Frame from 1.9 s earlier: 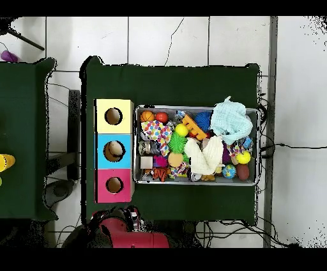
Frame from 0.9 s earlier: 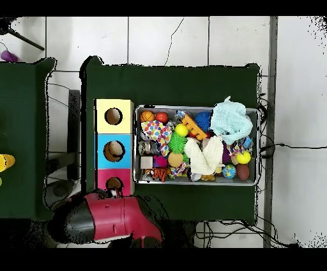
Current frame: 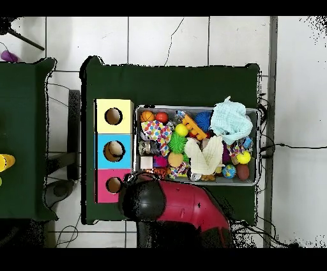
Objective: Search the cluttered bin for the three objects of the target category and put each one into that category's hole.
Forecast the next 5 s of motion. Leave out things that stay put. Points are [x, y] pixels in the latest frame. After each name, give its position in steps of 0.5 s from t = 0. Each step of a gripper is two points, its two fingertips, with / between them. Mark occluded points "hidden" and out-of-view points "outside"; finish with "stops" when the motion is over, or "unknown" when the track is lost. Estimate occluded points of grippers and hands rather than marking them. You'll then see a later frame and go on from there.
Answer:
gripper: [138, 176]/[150, 175] [146, 176]/[157, 175] [157, 175]/[168, 175] [166, 175]/[177, 175] [160, 173]/[171, 172] [147, 165]/[158, 163] [143, 158]/[154, 155] [143, 147]/[153, 143] [141, 135]/[152, 132] [141, 127]/[151, 124] [148, 119]/[159, 116]

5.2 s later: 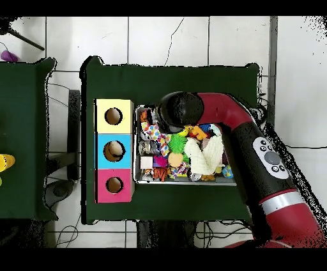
gripper: [151, 118]/[161, 115] [153, 117]/[163, 114] [153, 118]/[162, 114] [155, 117]/[164, 112] [163, 112]/[171, 108] [171, 107]/[180, 103] [180, 105]/[190, 100] [184, 105]/[194, 100] [186, 103]/[195, 98] [192, 104]/[202, 100] [196, 113]/[206, 109]

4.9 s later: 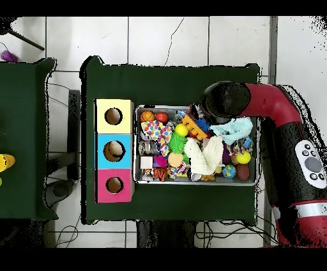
polka-dot cloth: [158, 134] [158, 134] [158, 134] [158, 134] [158, 134] [158, 134] [159, 134] [161, 133] [164, 129] stops
gripper: [197, 112]/[206, 108] [192, 120]/[201, 116] [186, 124]/[195, 119] [179, 122]/[188, 117] [172, 122]/[181, 117] [170, 127]/[178, 122] [167, 132]/[175, 127] [171, 133]/[179, 129] [175, 131]/[183, 126] stops

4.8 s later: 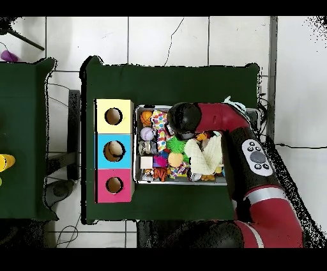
gripper: [173, 130]/[182, 126] [173, 134]/[182, 130] [169, 140]/[178, 136] [164, 140]/[173, 136] [165, 132]/[174, 128] [165, 121]/[174, 117] [166, 113]/[176, 109] [169, 113]/[178, 109] [173, 116]/[182, 113] [174, 120]/[183, 117] [173, 120]/[182, 117]

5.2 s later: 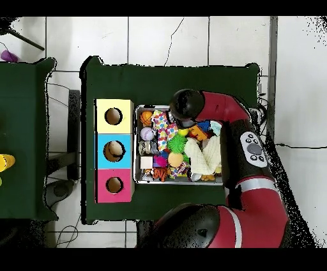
polka-dot cloth: [165, 128] [165, 128] [167, 128] [169, 127] [170, 127] [171, 127] [172, 126] [172, 127] [170, 129] [169, 132] [171, 138]
gripper: [174, 119]/[183, 116] [173, 119]/[182, 116] [174, 118]/[183, 115] [176, 118]/[185, 116] [177, 118]/[185, 116] [176, 118]/[185, 116] [181, 116]/[181, 116] [181, 117]/[181, 117] [180, 120]/[180, 120] [179, 125]/[179, 125] [182, 128]/[182, 128]

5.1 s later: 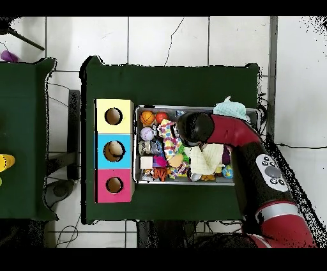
polka-dot cloth: [172, 139] [179, 150] [192, 162] [196, 168] [190, 162] stops
gripper: [182, 129]/[182, 129] [188, 137]/[188, 137] [204, 150]/[204, 150] [210, 158]/[210, 158] [203, 161]/[214, 159] [197, 160]/[208, 158] [182, 162]/[192, 159] [176, 158]/[185, 154] [170, 145]/[180, 142] [166, 129]/[176, 125] [163, 118]/[173, 114]

